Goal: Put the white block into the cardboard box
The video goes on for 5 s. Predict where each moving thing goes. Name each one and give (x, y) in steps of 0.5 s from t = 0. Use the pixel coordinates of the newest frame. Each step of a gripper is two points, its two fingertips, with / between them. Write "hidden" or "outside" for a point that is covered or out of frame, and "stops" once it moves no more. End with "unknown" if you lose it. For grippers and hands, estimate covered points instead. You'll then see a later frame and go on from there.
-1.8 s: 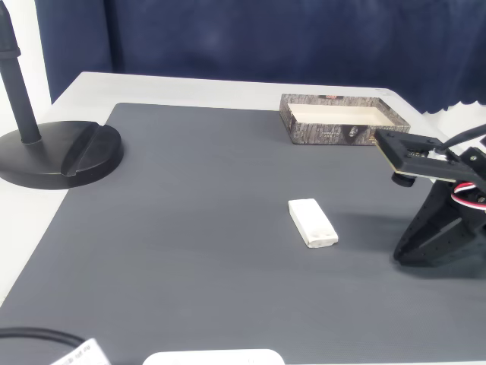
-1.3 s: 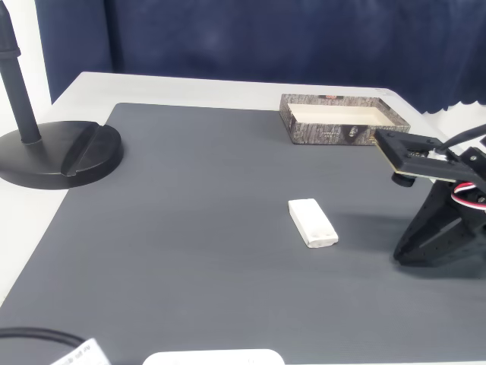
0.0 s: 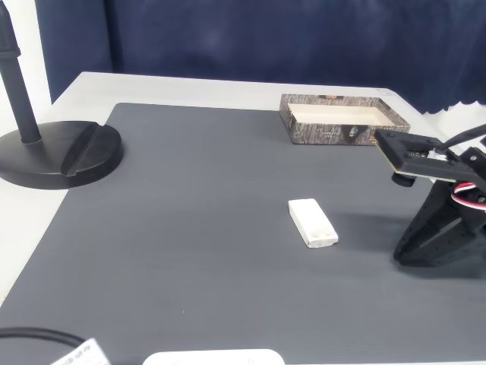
black robot gripper: (395, 257)/(399, 262) (395, 257)/(399, 262) (395, 258)/(400, 263) (391, 254)/(396, 259) (368, 230)/(373, 236) (346, 207)/(349, 212) (330, 194)/(334, 200) (324, 197)/(330, 203) (317, 195)/(325, 199) (314, 198)/(323, 200) (311, 202)/(321, 201)

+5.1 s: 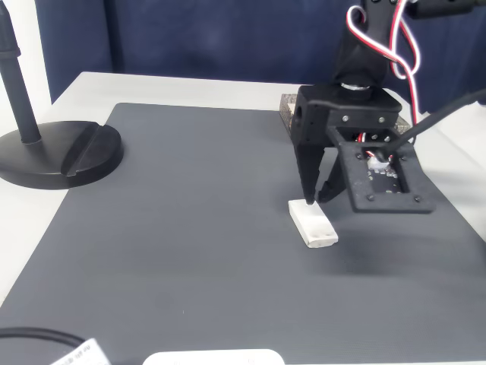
black robot gripper: (310, 203)/(320, 201) (303, 207)/(328, 204) (297, 211)/(336, 208) (291, 215)/(342, 211) (290, 219)/(342, 215) (288, 223)/(342, 219) (287, 225)/(341, 220) (286, 225)/(339, 221) (284, 226)/(338, 221) (286, 225)/(335, 221) (288, 225)/(332, 221)

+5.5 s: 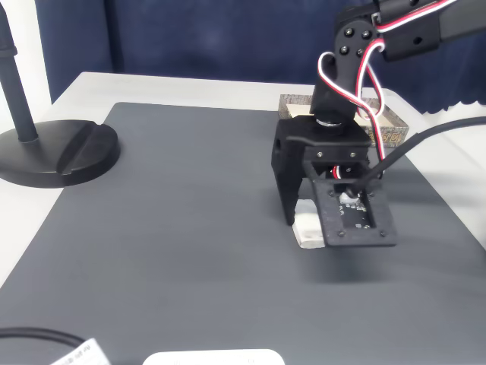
white block: (311, 224) (309, 224) (320, 198) (333, 167) (347, 136) (364, 109) (370, 93) (362, 94) (352, 99) (342, 105) (336, 110)
black robot gripper: (290, 224)/(328, 221) (289, 224)/(324, 222) (304, 196)/(333, 201) (323, 161)/(345, 175) (342, 128)/(357, 148) (362, 105)/(368, 120) (371, 91)/(372, 102) (364, 90)/(365, 102) (353, 97)/(355, 108) (343, 103)/(345, 114) (336, 107)/(338, 119)

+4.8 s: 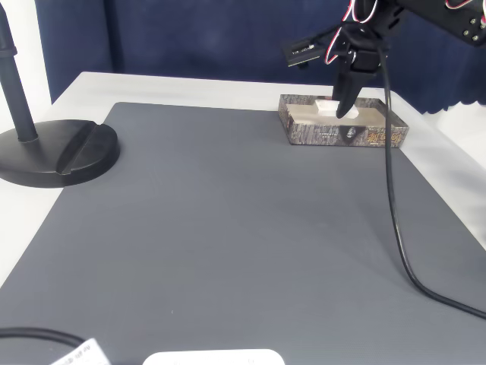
white block: (336, 109) (335, 111) (333, 114) (332, 117) (330, 120) stops
black robot gripper: (336, 106)/(339, 118) (335, 109)/(337, 120) (333, 111)/(335, 123) (332, 105)/(336, 119) (331, 93)/(338, 110) (331, 81)/(341, 101) (350, 70)/(361, 88) (369, 59)/(382, 75) (378, 108)/(388, 120) (386, 157)/(394, 166) (393, 202)/(399, 208)

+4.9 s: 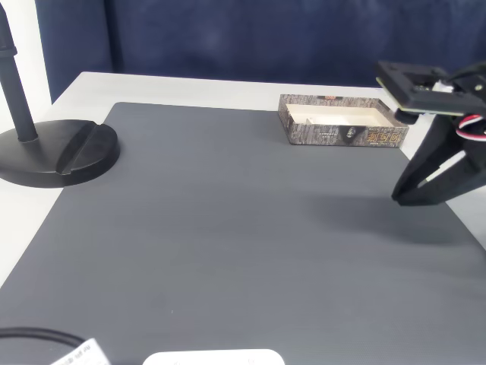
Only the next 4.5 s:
black robot gripper: (393, 197)/(399, 203) (392, 223)/(399, 229) (391, 249)/(398, 255) (393, 252)/(399, 258) (394, 255)/(400, 261) (396, 259)/(401, 265) (394, 255)/(400, 261) (393, 252)/(398, 258) stops

